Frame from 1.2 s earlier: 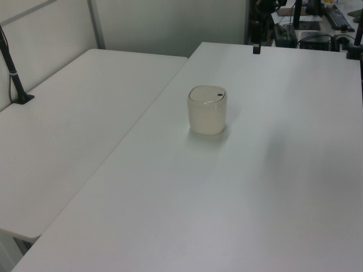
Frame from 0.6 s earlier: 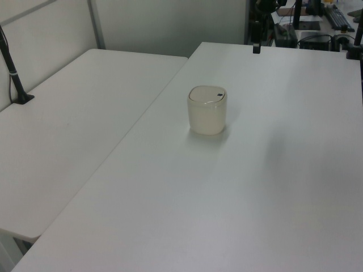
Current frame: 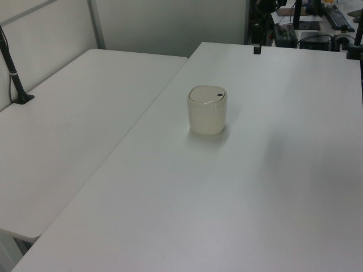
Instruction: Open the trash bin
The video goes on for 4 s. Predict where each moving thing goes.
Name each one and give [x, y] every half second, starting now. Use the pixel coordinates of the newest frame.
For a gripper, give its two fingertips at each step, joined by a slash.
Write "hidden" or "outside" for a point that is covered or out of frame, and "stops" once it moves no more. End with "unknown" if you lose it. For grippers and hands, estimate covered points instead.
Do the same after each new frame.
cream trash bin lid: [206, 94] [206, 94] [206, 94] [206, 94] [206, 94] [206, 95] [205, 94] [198, 85] [195, 80]
gripper: [262, 45]/[257, 54] [259, 51]/[259, 51] [237, 61]/[237, 61] [225, 79]/[225, 79] [217, 92]/[217, 92] [217, 95]/[217, 95] [216, 95]/[216, 95] [232, 74]/[232, 74] [258, 51]/[258, 51]

